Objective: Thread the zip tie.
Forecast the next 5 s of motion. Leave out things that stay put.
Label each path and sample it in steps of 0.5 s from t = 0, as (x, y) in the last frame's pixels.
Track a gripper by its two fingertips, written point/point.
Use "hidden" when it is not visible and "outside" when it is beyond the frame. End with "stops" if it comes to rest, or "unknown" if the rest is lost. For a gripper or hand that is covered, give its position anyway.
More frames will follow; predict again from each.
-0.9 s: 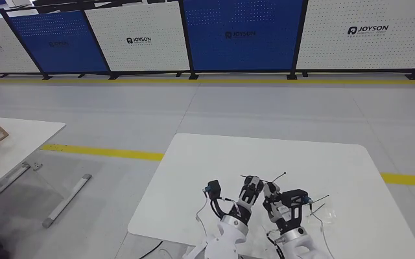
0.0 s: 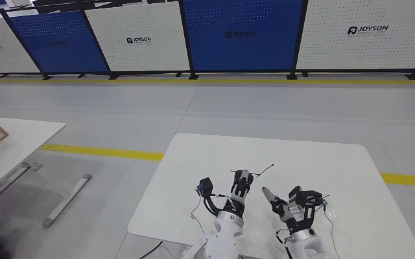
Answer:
black zip tie: (245, 172) (244, 172) (243, 173) (245, 172) (247, 173) (248, 174) (249, 175) (250, 175) (251, 176) (252, 177) (255, 177)
black zip tie: (265, 170) (264, 170) (263, 170) (264, 170) (266, 171) (268, 173) (268, 173) (269, 174) (270, 175) (268, 176) (273, 177)
robot's left gripper: (246, 168)/(246, 168) (242, 170)/(242, 169) (243, 170)/(243, 170) (245, 168)/(245, 168) (248, 169)/(248, 169) (249, 170)/(249, 170) (249, 171)/(249, 170) (252, 173)/(252, 173) (252, 172)/(252, 172) (253, 173)/(253, 173) (257, 173)/(258, 173)
robot's right gripper: (263, 188)/(294, 188) (267, 186)/(296, 187) (272, 182)/(301, 185) (260, 185)/(294, 182) (255, 185)/(288, 181) (256, 184)/(286, 179) (254, 181)/(272, 177) (256, 179)/(266, 176) (256, 178)/(264, 176) (261, 177)/(261, 176) (259, 178)/(259, 178)

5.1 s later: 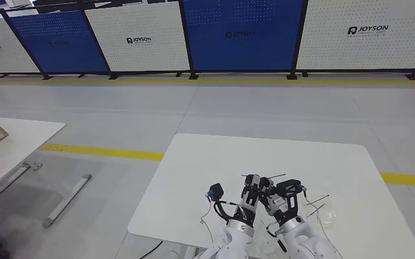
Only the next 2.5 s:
black zip tie: (255, 177) (253, 175) (250, 173) (245, 171) (240, 169) (237, 168)
black zip tie: (274, 177) (269, 177) (263, 176) (256, 174) (250, 173) (246, 172)
robot's left gripper: (258, 173)/(258, 173) (255, 172)/(255, 172) (255, 169)/(255, 169) (255, 169)/(255, 169) (249, 167)/(249, 167) (233, 165)/(233, 164)
robot's right gripper: (258, 179)/(259, 179) (260, 179)/(261, 179) (261, 180)/(261, 180) (260, 181)/(261, 181) (263, 179)/(264, 178) (312, 180)/(336, 183)

